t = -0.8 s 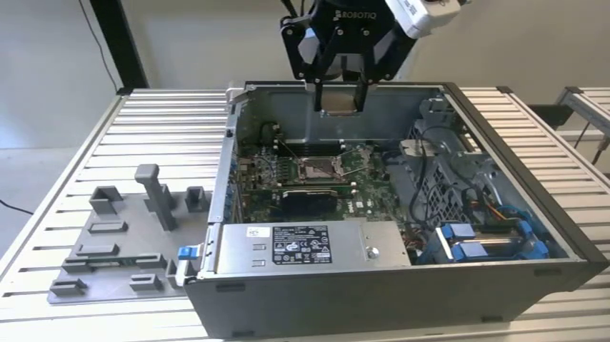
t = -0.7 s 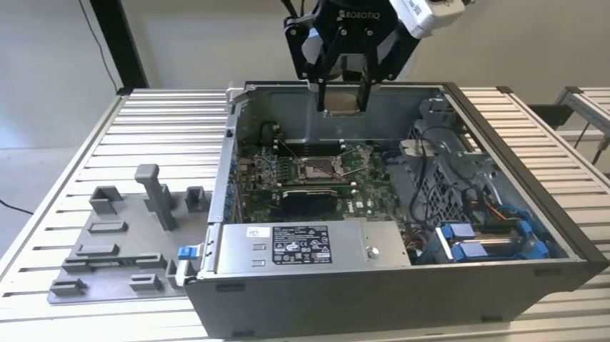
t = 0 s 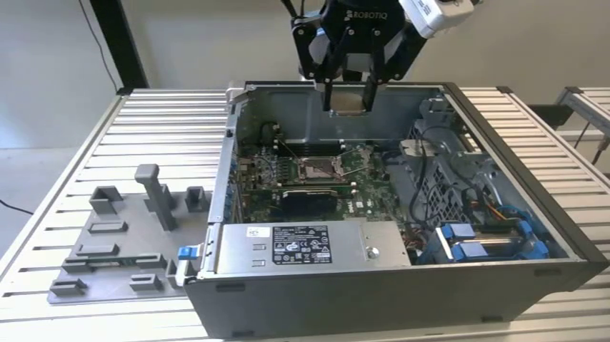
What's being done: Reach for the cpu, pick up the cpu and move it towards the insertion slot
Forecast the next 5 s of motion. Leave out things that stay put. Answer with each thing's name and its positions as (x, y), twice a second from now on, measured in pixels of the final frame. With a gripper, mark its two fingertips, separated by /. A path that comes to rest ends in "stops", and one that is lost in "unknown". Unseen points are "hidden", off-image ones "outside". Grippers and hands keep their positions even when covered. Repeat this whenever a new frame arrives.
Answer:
square metallic CPU: (347, 103) (345, 98) (341, 94) (338, 90) (335, 85) (332, 82) (329, 79) (327, 75) stops
gripper: (346, 115)/(346, 115) (345, 112)/(345, 112) (342, 107)/(342, 107) (339, 101)/(339, 101) (336, 96)/(336, 96) (333, 91)/(333, 91) (330, 86)/(330, 86) (327, 81)/(327, 81) (324, 77)/(324, 77) (324, 77)/(324, 77) (324, 82)/(324, 82)

